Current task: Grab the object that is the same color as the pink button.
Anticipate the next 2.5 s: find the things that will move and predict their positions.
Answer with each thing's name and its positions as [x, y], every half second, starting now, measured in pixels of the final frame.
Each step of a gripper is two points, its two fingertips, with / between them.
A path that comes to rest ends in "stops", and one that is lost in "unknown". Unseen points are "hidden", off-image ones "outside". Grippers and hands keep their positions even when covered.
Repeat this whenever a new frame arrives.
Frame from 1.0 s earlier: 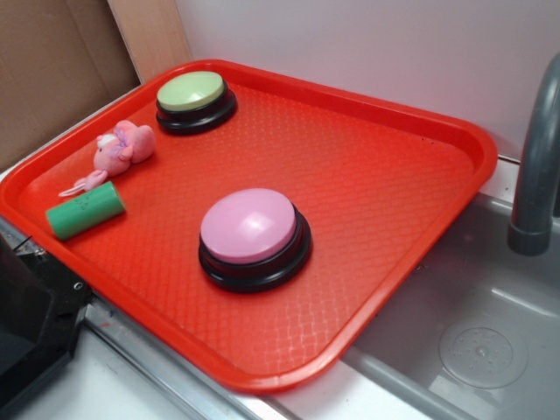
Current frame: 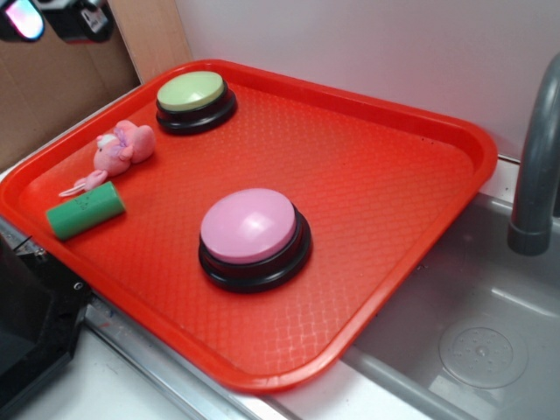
pink plush bunny: [116, 154] [116, 154] [115, 155] [122, 129] [135, 83] [148, 38]
robot's right gripper: [51, 52]/[105, 51] [84, 98]/[136, 96] [106, 146]/[155, 149] [125, 173]/[162, 177] [130, 168]/[162, 168] [161, 66]/[196, 62]

